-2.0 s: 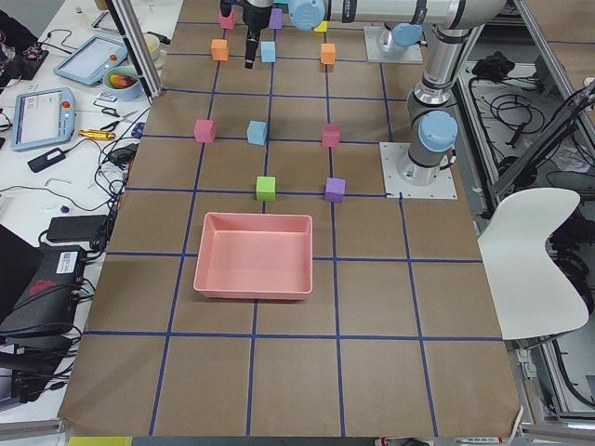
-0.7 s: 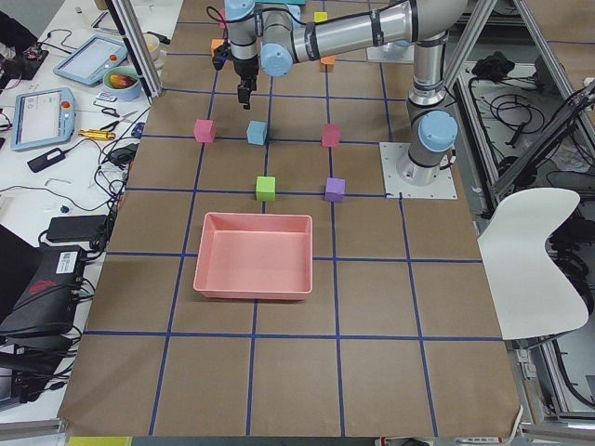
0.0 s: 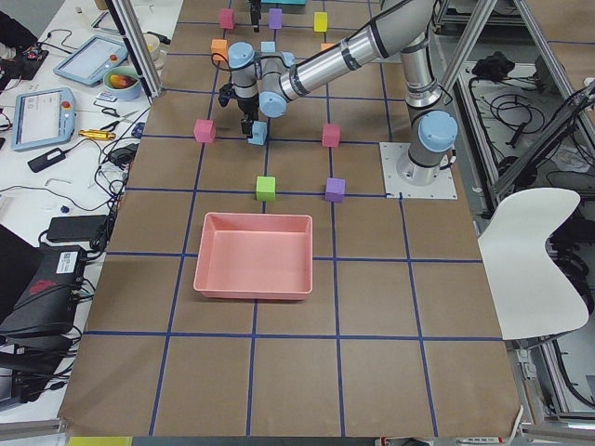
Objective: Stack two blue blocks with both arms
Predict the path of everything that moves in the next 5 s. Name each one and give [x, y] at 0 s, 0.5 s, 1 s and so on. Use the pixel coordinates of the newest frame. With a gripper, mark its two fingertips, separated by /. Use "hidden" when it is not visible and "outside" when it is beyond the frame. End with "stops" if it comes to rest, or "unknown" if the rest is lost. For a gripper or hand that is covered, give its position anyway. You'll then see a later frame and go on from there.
light blue block: [257, 132] [255, 132] [253, 131] [250, 125] [246, 111] [243, 105] [241, 102] [237, 102] [233, 100] [229, 90] [224, 79]
light blue block: [268, 51] [268, 51] [268, 51] [268, 51] hidden hidden [226, 78] [226, 83] stops
left gripper: [249, 138]/[245, 129] [249, 136]/[246, 128] [248, 135]/[246, 128] [246, 128]/[245, 121] [241, 114]/[240, 106] [238, 107]/[237, 99] [236, 105]/[234, 98] [233, 105]/[231, 97] [229, 103]/[227, 95] [225, 92]/[224, 84] [221, 82]/[221, 74]
right gripper: [257, 33]/[256, 26] [260, 40]/[259, 34] [264, 48]/[263, 42] [262, 51]/[261, 45] [252, 48]/[251, 43] [239, 60]/[238, 54] [223, 79]/[222, 72] [223, 83]/[222, 76] [223, 85]/[222, 78] outside outside

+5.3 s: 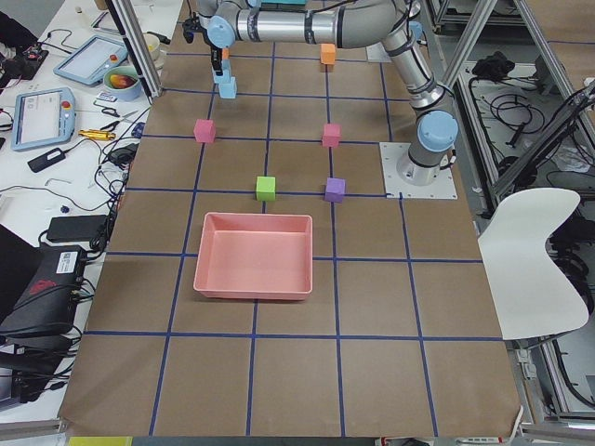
left gripper: [218, 74]/[218, 67] [220, 75]/[220, 67] [222, 75]/[221, 68] [222, 77]/[222, 69] [223, 78]/[222, 71] [222, 78]/[221, 70] [220, 76]/[220, 67] [232, 67]/[229, 57] [245, 61]/[240, 50] [259, 67]/[257, 56] [271, 72]/[272, 61]

